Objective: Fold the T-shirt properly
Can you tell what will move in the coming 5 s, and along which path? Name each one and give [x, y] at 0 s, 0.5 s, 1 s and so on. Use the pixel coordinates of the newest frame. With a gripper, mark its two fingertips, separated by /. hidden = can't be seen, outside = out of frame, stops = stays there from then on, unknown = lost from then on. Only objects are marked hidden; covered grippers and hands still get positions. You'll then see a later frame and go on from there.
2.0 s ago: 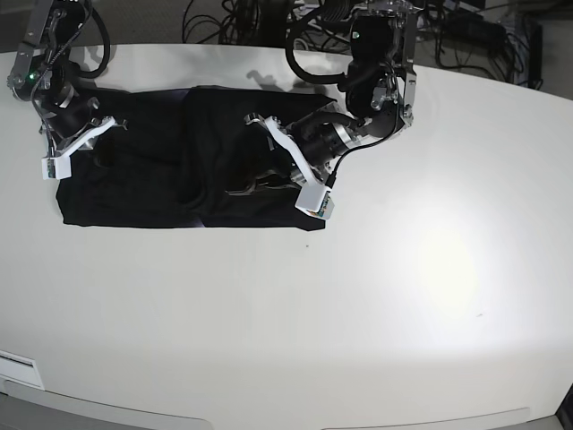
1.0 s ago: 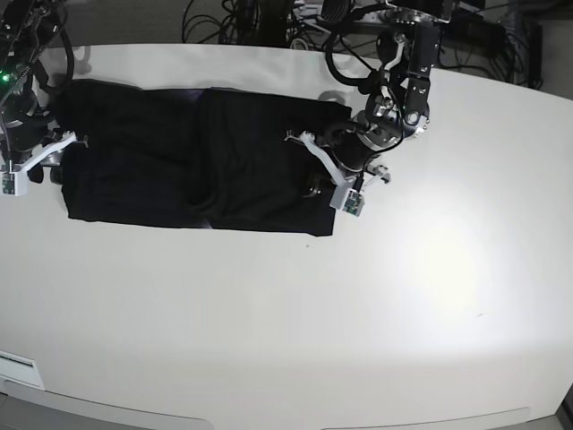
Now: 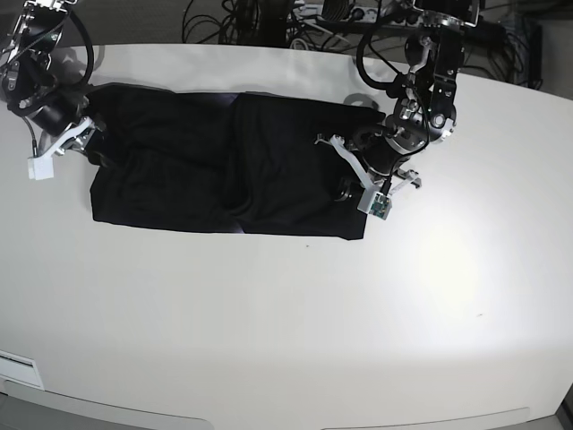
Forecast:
black T-shirt with sun print: [232, 162] [232, 162] [233, 162] [231, 162] [231, 162] [231, 162] [230, 161] [211, 159] [150, 169] [170, 176] [201, 172]
left gripper: [112, 165]/[106, 167] [128, 167]/[121, 170] [140, 160]/[134, 164] [93, 159]/[86, 164] [108, 164]/[102, 170] [121, 168]/[115, 173] [124, 168]/[119, 173] [96, 169]/[91, 174] [52, 197]/[47, 201] [117, 217]/[112, 221] [192, 202]/[188, 207]
right gripper: [335, 198]/[341, 200] [335, 198]/[341, 200] [335, 198]/[341, 200] [335, 198]/[341, 200] [335, 198]/[341, 200] [335, 198]/[341, 200] [331, 197]/[339, 199] [319, 192]/[333, 198] [331, 194]/[348, 201] stops

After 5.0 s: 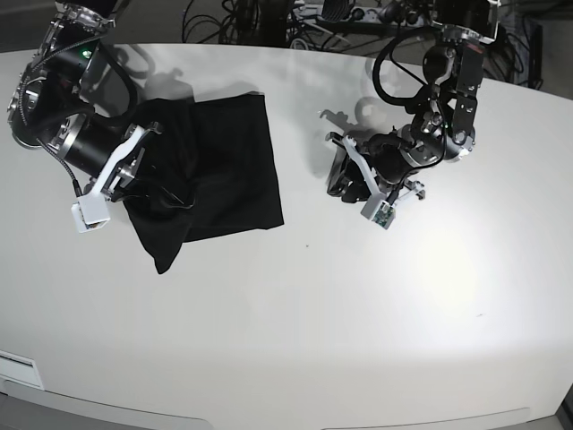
black T-shirt with sun print: [201, 172] [215, 172] [222, 169] [229, 167] [243, 181] [261, 205] [273, 212] [275, 192] [277, 188] [300, 199] [301, 201]
left gripper: [192, 202]/[188, 207] [227, 196]/[223, 201] [218, 221]/[213, 225] [209, 245]/[203, 250] [188, 232]/[182, 237] [160, 193]/[154, 198] [166, 201]/[161, 207] [221, 274]/[215, 280] [217, 241]/[211, 246] [184, 195]/[179, 200] [210, 225]/[205, 231]
right gripper: [329, 193]/[346, 201] [329, 193]/[346, 201] [308, 186]/[319, 193] [287, 179]/[293, 186] [290, 182]/[294, 188] [309, 191]/[314, 196] [314, 180]/[318, 186] [298, 143]/[302, 148] [307, 146]/[311, 152] [352, 193]/[356, 200] [352, 197]/[356, 203]

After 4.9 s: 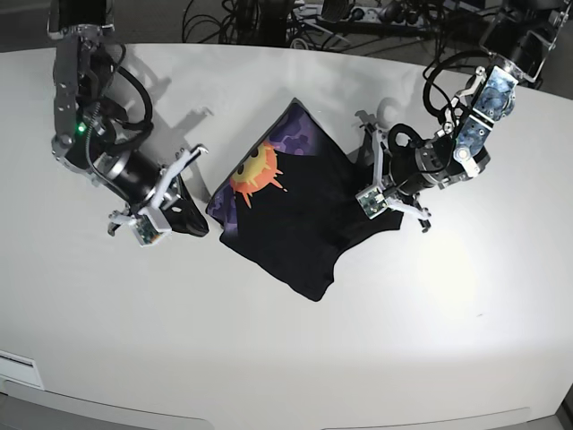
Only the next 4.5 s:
black T-shirt with sun print: [302, 200] [299, 204] [296, 208] [294, 212] [288, 211] stops
left gripper: [208, 230]/[202, 236] [220, 206]/[215, 211] [233, 181]/[228, 186] [244, 158]/[239, 162] [250, 156]/[245, 161] [225, 145]/[219, 149] [161, 115]/[155, 119] [111, 70]/[105, 72] outside [158, 39]/[153, 41]
right gripper: [352, 193]/[356, 199] [350, 215]/[354, 221] [348, 237]/[353, 242] [337, 252]/[341, 257] [339, 261]/[343, 266] [364, 252]/[369, 259] [380, 189]/[385, 196] [396, 112]/[401, 118] outside [423, 56]/[428, 57]

